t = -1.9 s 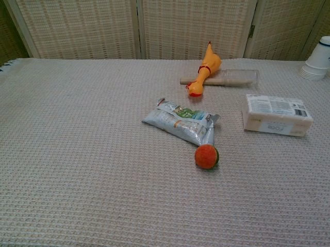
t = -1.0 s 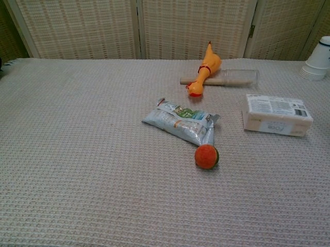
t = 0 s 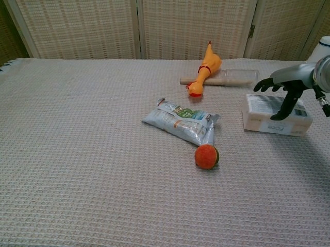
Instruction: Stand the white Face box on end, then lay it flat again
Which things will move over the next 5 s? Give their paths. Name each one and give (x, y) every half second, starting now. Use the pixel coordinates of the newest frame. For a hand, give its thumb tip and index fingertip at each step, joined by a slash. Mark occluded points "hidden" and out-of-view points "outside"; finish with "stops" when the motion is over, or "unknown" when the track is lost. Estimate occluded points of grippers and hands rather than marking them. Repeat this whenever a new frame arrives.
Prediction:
white Face tissue box: (276, 115) (276, 115) (276, 116) (267, 110) (251, 81) (267, 96) (270, 106) (276, 112) (283, 114) stops
right robot hand: (271, 118)/(254, 91) (264, 119)/(250, 93) (255, 119)/(244, 95) (248, 110)/(238, 88) (246, 71)/(242, 46) (270, 84)/(265, 61) (274, 95)/(266, 71) (284, 106)/(271, 77) (300, 116)/(280, 79) (315, 106)/(297, 52) (311, 83)/(292, 13)

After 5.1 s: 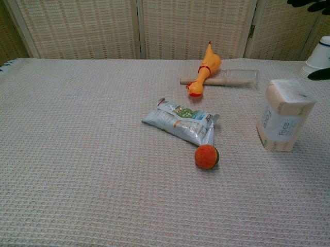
white Face tissue box: (284, 114) (284, 114) (284, 114) (284, 114) (284, 114) (285, 114) (280, 107) (271, 92) (269, 84) (259, 105) (261, 110)
right robot hand: (308, 77)/(288, 2) (329, 94)/(294, 55) (313, 107)/(280, 65) (298, 112)/(268, 72) (292, 115)/(263, 77) (289, 115)/(264, 83) (283, 106)/(264, 80) (279, 89)/(265, 65) (285, 81)/(278, 60) (275, 100)/(264, 81) (280, 111)/(266, 88)

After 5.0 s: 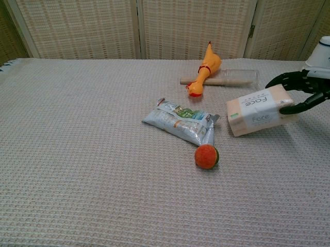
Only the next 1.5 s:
white Face tissue box: (261, 110) (270, 117) (274, 117) (274, 117)
right robot hand: (280, 111)/(266, 88) (291, 123)/(274, 95) (303, 119)/(283, 76) (319, 86)/(302, 30)

